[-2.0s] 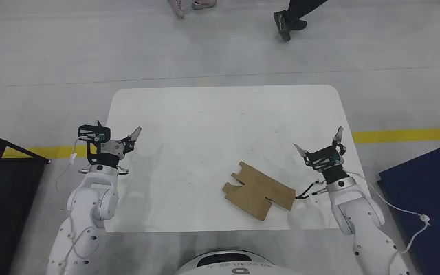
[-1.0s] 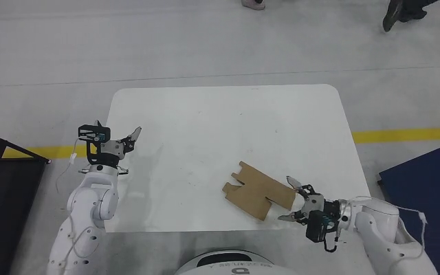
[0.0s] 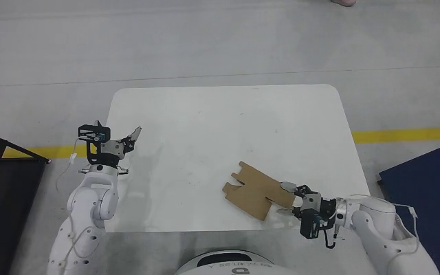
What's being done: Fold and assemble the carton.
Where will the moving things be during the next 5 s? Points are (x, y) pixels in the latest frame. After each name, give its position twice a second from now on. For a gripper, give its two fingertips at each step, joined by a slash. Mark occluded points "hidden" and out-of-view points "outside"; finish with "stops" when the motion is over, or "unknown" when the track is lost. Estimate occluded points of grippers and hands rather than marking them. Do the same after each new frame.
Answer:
brown cardboard carton: (257, 191) (257, 190) (256, 188) (255, 184) (268, 134) (289, 104) (261, 116) (233, 129) (249, 114) (263, 87) (247, 85)
robot's right gripper: (278, 214)/(282, 182) (283, 208)/(286, 179) (280, 193)/(283, 176) (279, 181)/(279, 181) (295, 137)/(295, 137) (333, 118)/(333, 118) (321, 121)/(322, 121) (255, 125)/(255, 125) (234, 146)/(235, 145) (243, 116)/(243, 115) (244, 113)/(244, 112)

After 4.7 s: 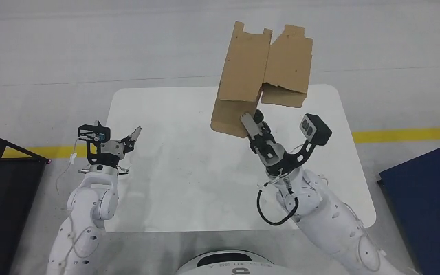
brown cardboard carton: (261, 78) (237, 89) (213, 101) (225, 101) (238, 97) (242, 103) (245, 112) (247, 107) (240, 118) (229, 129) (226, 128)
robot's left gripper: (97, 123)/(143, 129) (97, 123)/(143, 129) (97, 123)/(143, 129) (97, 123)/(143, 129) (97, 123)/(143, 129) (141, 134)/(170, 145) (151, 125)/(168, 146) (182, 158)/(174, 155) (184, 151)/(155, 127) (194, 142)/(184, 132) (195, 145)/(188, 133)
robot's right gripper: (245, 113)/(245, 113) (240, 110)/(240, 109) (226, 128)/(226, 128) (248, 119)/(248, 118) (269, 113)/(269, 113) (267, 122)/(268, 121) (273, 122)/(273, 121) (276, 115)/(276, 114) (268, 123)/(268, 123) (255, 131)/(255, 130) (256, 127)/(256, 127)

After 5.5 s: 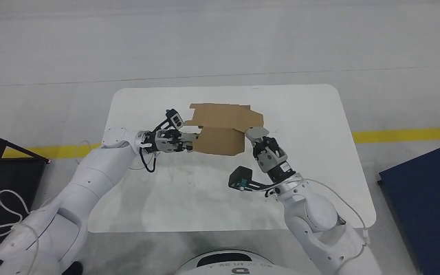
brown cardboard carton: (223, 128) (220, 124) (214, 115) (217, 121) (219, 127) (213, 124) (211, 133) (216, 149) (218, 141) (219, 134) (220, 125)
robot's left gripper: (201, 142)/(198, 136) (197, 134)/(196, 133) (187, 123)/(186, 123) (196, 124)/(195, 124) (199, 131)/(199, 131) (195, 126)/(196, 126) (197, 149)/(198, 150) (194, 152)/(195, 152) (193, 141)/(194, 141) (193, 139)/(193, 139) (195, 126)/(195, 127)
robot's right gripper: (249, 128)/(250, 128) (247, 130)/(250, 126) (240, 159)/(273, 125) (221, 181)/(239, 148) (211, 173)/(243, 136) (205, 162)/(236, 128) (253, 120)/(304, 102) (221, 143)/(258, 113) (224, 145)/(262, 115) (229, 145)/(270, 115) (244, 144)/(290, 116)

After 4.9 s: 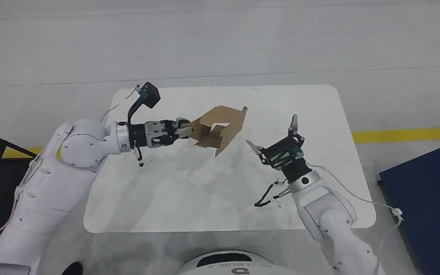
brown cardboard carton: (220, 128) (225, 119) (235, 121) (229, 124) (224, 126) (225, 126) (218, 131) (215, 128) (216, 128) (216, 131) (214, 133)
robot's left gripper: (195, 129)/(195, 130) (208, 119)/(209, 119) (215, 124)/(215, 124) (214, 129)/(214, 129) (213, 132)/(213, 132) (208, 128)/(208, 128) (208, 131)/(208, 131) (203, 128)/(203, 129) (204, 132)/(204, 132) (202, 133)/(202, 133) (205, 136)/(205, 136)
robot's right gripper: (245, 143)/(291, 115) (246, 135)/(281, 121) (235, 135)/(265, 122) (227, 133)/(257, 121) (232, 129)/(243, 124) (247, 131)/(265, 121) (228, 135)/(246, 126) (237, 128)/(255, 120) (226, 140)/(242, 129) (245, 127)/(256, 124) (215, 141)/(232, 132)

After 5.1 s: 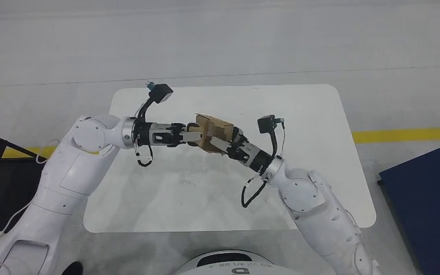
brown cardboard carton: (214, 133) (202, 133) (206, 136) (198, 136) (205, 139) (211, 141) (208, 141) (211, 142) (212, 140) (212, 137) (213, 143)
robot's left gripper: (204, 136)/(204, 136) (200, 133)/(200, 133) (202, 135)/(202, 135) (207, 150)/(207, 150) (202, 142)/(202, 142) (198, 141)/(198, 142) (185, 136)/(184, 136) (196, 136)/(195, 136) (196, 134)/(196, 134) (196, 132)/(196, 132) (204, 148)/(203, 148)
robot's right gripper: (212, 141)/(229, 132) (204, 142)/(222, 131) (199, 141)/(221, 130) (203, 133)/(223, 127) (197, 141)/(225, 128) (241, 131)/(258, 123) (247, 145)/(261, 133) (236, 144)/(252, 132) (221, 153)/(246, 135) (236, 137)/(261, 110) (230, 166)/(251, 115)

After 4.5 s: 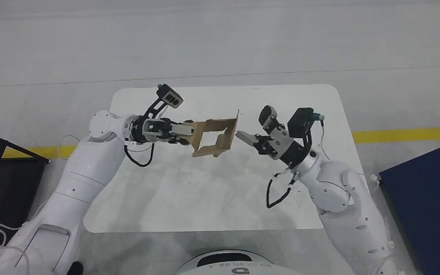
brown cardboard carton: (212, 137) (213, 143) (213, 150) (214, 159) (217, 172) (215, 173) (214, 165) (215, 155) (213, 150) (208, 148) (203, 148)
robot's left gripper: (196, 132)/(196, 132) (204, 148)/(203, 148) (204, 149)/(204, 149) (203, 151)/(203, 151) (210, 168)/(210, 168) (207, 171)/(207, 171) (203, 167)/(203, 167) (198, 149)/(198, 149) (202, 145)/(201, 145) (200, 138)/(199, 138) (197, 129)/(197, 129)
robot's right gripper: (236, 137)/(261, 110) (230, 166)/(251, 115) (229, 164)/(249, 116) (227, 161)/(248, 110) (222, 177)/(228, 149) (222, 159)/(224, 154) (227, 145)/(236, 123) (256, 142)/(271, 113) (230, 147)/(251, 111) (217, 154)/(239, 115) (205, 157)/(231, 115)

